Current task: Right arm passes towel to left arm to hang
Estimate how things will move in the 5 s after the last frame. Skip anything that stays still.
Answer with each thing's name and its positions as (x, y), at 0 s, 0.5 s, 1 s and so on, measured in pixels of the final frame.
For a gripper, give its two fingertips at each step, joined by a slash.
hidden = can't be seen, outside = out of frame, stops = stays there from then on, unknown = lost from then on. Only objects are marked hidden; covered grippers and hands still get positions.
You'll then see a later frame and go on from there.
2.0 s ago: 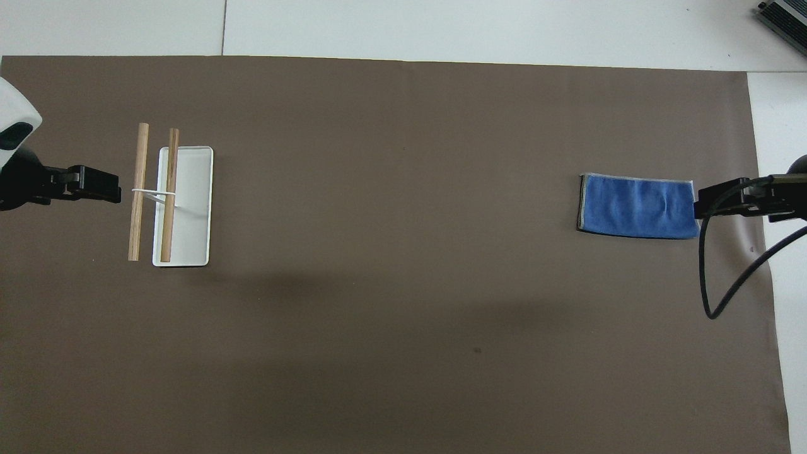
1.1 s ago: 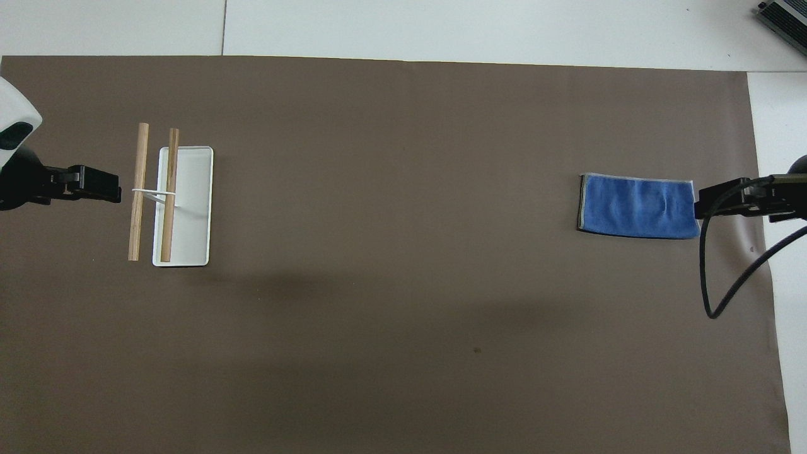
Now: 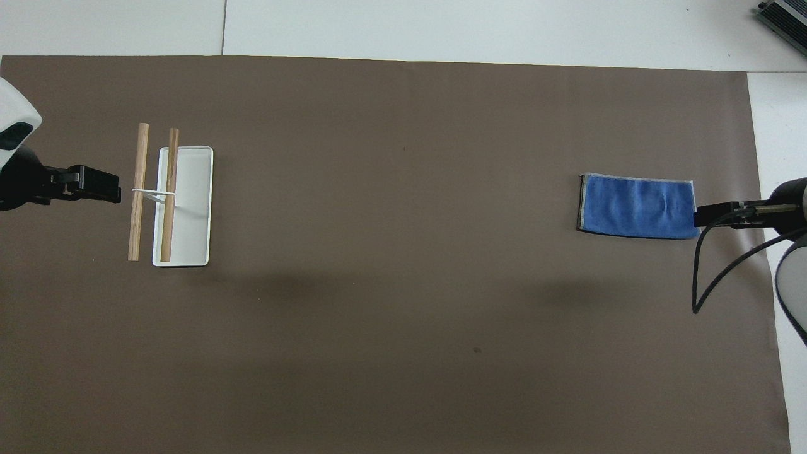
blue towel: (638, 206) (638, 206) (638, 206) (638, 206) (638, 204) (637, 201) (626, 184) (576, 170) (498, 177) (449, 187) (415, 183)
robot's left gripper: (114, 194)/(47, 196) (114, 194)/(47, 196) (114, 194)/(47, 196) (114, 194)/(47, 196) (114, 194)/(47, 196) (114, 194)/(47, 196) (114, 194)/(47, 196) (114, 194)/(47, 196) (114, 194)/(47, 196) (124, 192)/(60, 198) (221, 151)/(176, 187)
robot's right gripper: (744, 220)/(687, 220) (699, 205)/(651, 206) (676, 203)/(632, 204) (664, 212)/(621, 213) (652, 208)/(622, 208) (635, 204)/(635, 204) (633, 186)/(633, 186) (583, 174)/(583, 174) (501, 184)/(501, 184) (452, 197)/(452, 197) (408, 190)/(408, 190)

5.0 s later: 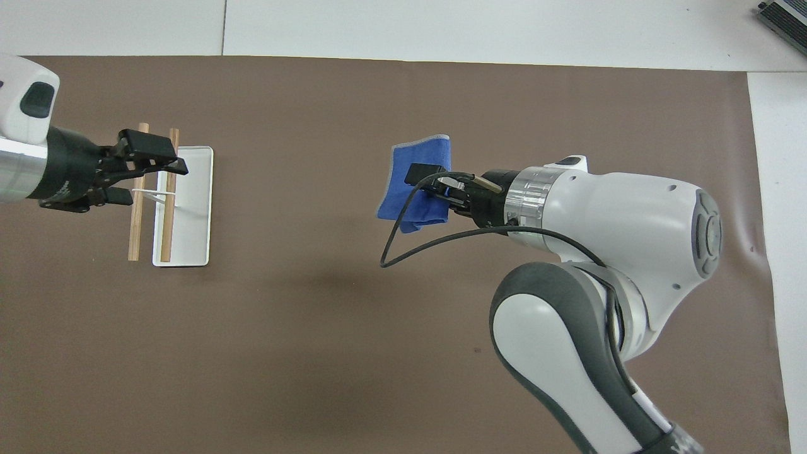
blue towel: (416, 183) (400, 188) (398, 188) (398, 188) (398, 188) (398, 188) (401, 188) (396, 199) (355, 205) (312, 185) (294, 182)
robot's left gripper: (213, 153)/(167, 188) (268, 135)/(242, 187) (314, 145)/(301, 201) (359, 167)/(346, 224) (379, 183)/(367, 238) (378, 180)/(373, 220) (378, 194)/(377, 202) (374, 195)/(373, 196) (348, 179)/(347, 181) (277, 151)/(276, 152) (172, 152)/(171, 153)
robot's right gripper: (410, 190)/(410, 190) (402, 194)/(402, 194) (402, 194)/(402, 194) (402, 194)/(402, 194) (402, 194)/(402, 194) (402, 194)/(402, 194) (402, 194)/(402, 194) (404, 195)/(400, 193) (425, 204)/(390, 182) (471, 211)/(430, 188) (530, 233)/(479, 222)

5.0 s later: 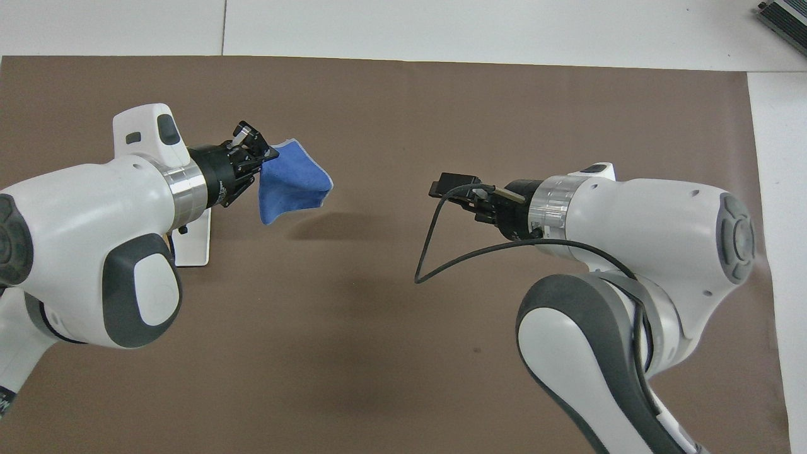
blue towel: (293, 182) (169, 179) (139, 183) (147, 187) (154, 191) (160, 195) stops
robot's left gripper: (163, 151)/(163, 152) (111, 149)/(110, 150) (65, 153)/(65, 154) (85, 170)/(84, 171) (96, 197)/(96, 198) (104, 207)/(100, 212) (97, 198)/(68, 231) (47, 191)/outside (62, 183)/outside (134, 192)/(67, 208) (116, 200)/(46, 207)
robot's right gripper: (531, 233)/(481, 223) (568, 223)/(514, 217) (664, 219)/(603, 214) (759, 219)/(687, 213) (786, 208)/(711, 201) (781, 218)/(706, 212) (792, 221)/(717, 216) (778, 222)/(706, 217) (786, 224)/(714, 217) stops

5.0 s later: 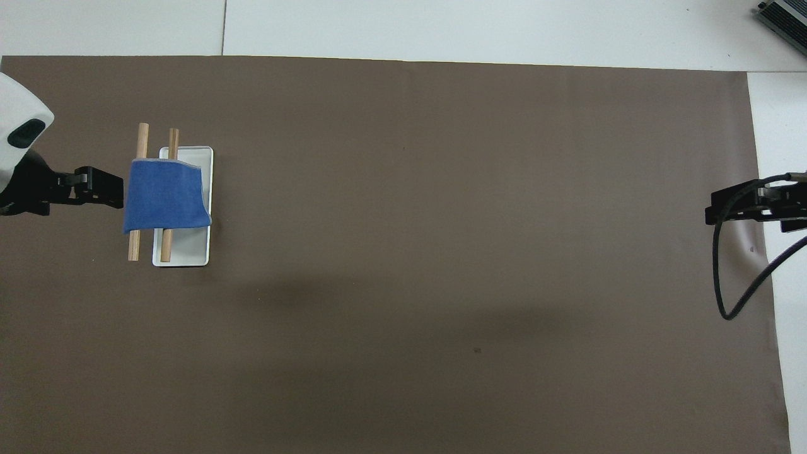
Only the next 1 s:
robot's left gripper: (117, 199)/(47, 207) (126, 213)/(57, 217) (126, 214)/(56, 218)

